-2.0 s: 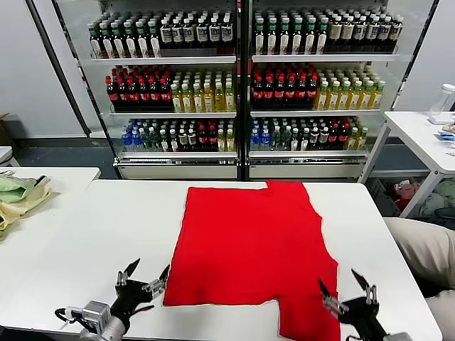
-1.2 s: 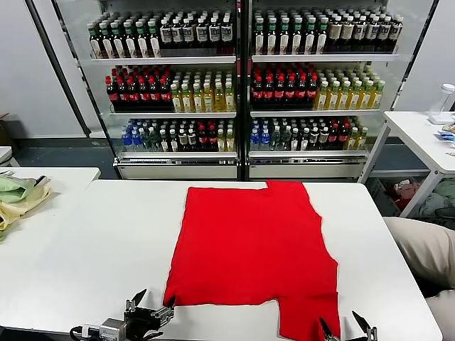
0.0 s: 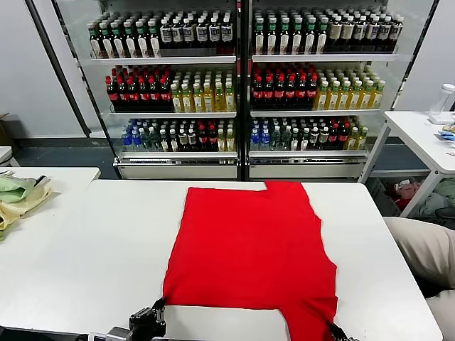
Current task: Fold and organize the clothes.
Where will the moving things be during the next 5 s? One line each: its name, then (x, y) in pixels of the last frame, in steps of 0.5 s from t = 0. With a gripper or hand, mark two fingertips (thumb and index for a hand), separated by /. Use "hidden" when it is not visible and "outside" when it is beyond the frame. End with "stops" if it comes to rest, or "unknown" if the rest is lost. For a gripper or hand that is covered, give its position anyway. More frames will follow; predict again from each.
red T-shirt with bear print: (254, 253) (245, 265) (244, 261) (245, 253) (247, 246) (246, 246) (246, 246) (246, 246) (246, 246) (246, 247) (243, 251)
robot's left gripper: (161, 300)/(163, 300) (142, 315)/(144, 316) (145, 293)/(147, 293) (160, 272)/(162, 272) (162, 258)/(164, 258) (162, 251)/(168, 253) (144, 246)/(166, 253) (144, 260)/(172, 268) (143, 270)/(168, 275) (154, 274)/(163, 276) (154, 279)/(156, 279)
robot's right gripper: (333, 321)/(330, 321) (337, 322)/(335, 322) (332, 284)/(330, 285) (331, 269)/(328, 269) (322, 266)/(320, 266) (317, 261)/(307, 263) (321, 251)/(294, 255) (337, 271)/(307, 273) (334, 290)/(309, 291) (322, 293)/(315, 293) (328, 295)/(326, 296)

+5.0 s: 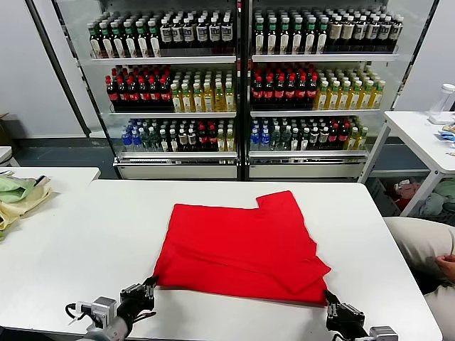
red T-shirt with bear print: (243, 251) (241, 264) (240, 266) (240, 266) (240, 266) (240, 266) (240, 266) (237, 265) (234, 264) (232, 274) (232, 280)
robot's left gripper: (154, 279)/(156, 279) (147, 299)/(151, 300) (137, 256)/(160, 260) (150, 219)/(175, 225) (146, 217)/(168, 223) (147, 217)/(168, 223) (155, 219)/(169, 222) (164, 220)/(166, 221) (156, 222)/(157, 222) (153, 238)/(154, 238) (150, 255)/(152, 255)
robot's right gripper: (328, 295)/(326, 296) (333, 298)/(326, 299) (339, 246)/(315, 248) (312, 201)/(287, 201) (293, 197)/(271, 197) (291, 199)/(269, 199) (286, 202)/(276, 202) (284, 200)/(282, 200) (294, 208)/(292, 208) (301, 233)/(299, 233) (301, 248)/(299, 248)

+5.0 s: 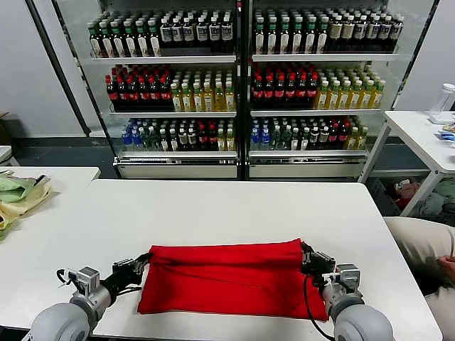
red T-shirt with bear print: (232, 280) (231, 281) (230, 281) (230, 281) (229, 281) (220, 279) (180, 271) (166, 267) (185, 268) (191, 269) (193, 269)
human hand: (446, 257)/(437, 259) (447, 258)/(438, 260) (447, 259)/(439, 262) (447, 259)/(439, 262) (447, 260)/(438, 263) (447, 260)/(438, 263) (447, 260)/(439, 262) (447, 259)/(439, 262) (446, 255)/(439, 261) (444, 248)/(438, 261) (444, 248)/(438, 261)
robot's left gripper: (150, 255)/(152, 255) (142, 261)/(149, 264) (132, 256)/(156, 259) (134, 271)/(163, 269) (149, 276)/(164, 274) (151, 268)/(153, 268) (89, 244)/(91, 244) (119, 236)/(121, 236) (184, 246)/(185, 246) (207, 244)/(213, 245) (189, 230)/(211, 232)
robot's right gripper: (301, 248)/(299, 248) (308, 266)/(297, 266) (320, 268)/(290, 272) (320, 270)/(288, 274) (320, 270)/(288, 275) (320, 270)/(289, 275) (321, 263)/(288, 267) (323, 260)/(291, 264) (323, 261)/(290, 265) (321, 262)/(289, 266) (318, 260)/(286, 265)

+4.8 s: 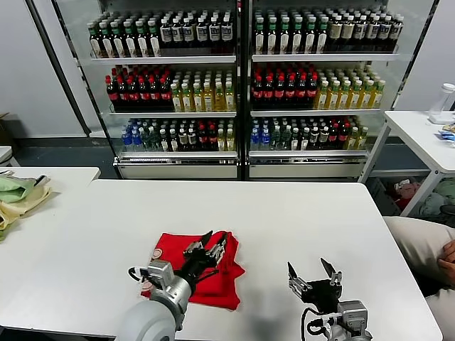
red T-shirt with bear print: (193, 269) (193, 269) (193, 269) (190, 269) (186, 268) (151, 260) (97, 246) (157, 250) (190, 258) (194, 259) (194, 259)
robot's left gripper: (209, 233)/(225, 235) (152, 243)/(180, 244) (137, 258)/(164, 256) (148, 261)/(165, 260) (157, 261)/(160, 261) (110, 234)/(112, 234) (58, 215)/(60, 215) (171, 234)/(174, 235) (179, 205)/(197, 207) (132, 194)/(163, 202) (127, 199)/(158, 208)
robot's right gripper: (320, 261)/(287, 266) (319, 260)/(286, 264) (319, 259)/(286, 264) (318, 258)/(285, 263) (319, 258)/(286, 263) (319, 259)/(287, 263) (320, 259)/(287, 264) (323, 260)/(290, 264) (321, 258)/(288, 263) (286, 248)/(258, 250) (253, 256)/(228, 254)

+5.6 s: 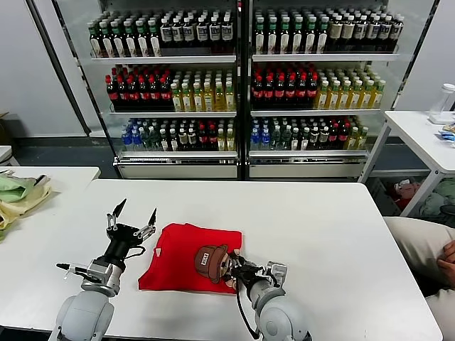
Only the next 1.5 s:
red T-shirt with bear print: (194, 259) (221, 253) (235, 252) (235, 252)
robot's right gripper: (235, 258)/(227, 257) (257, 243)/(254, 243) (281, 237)/(270, 237) (323, 222)/(294, 224)

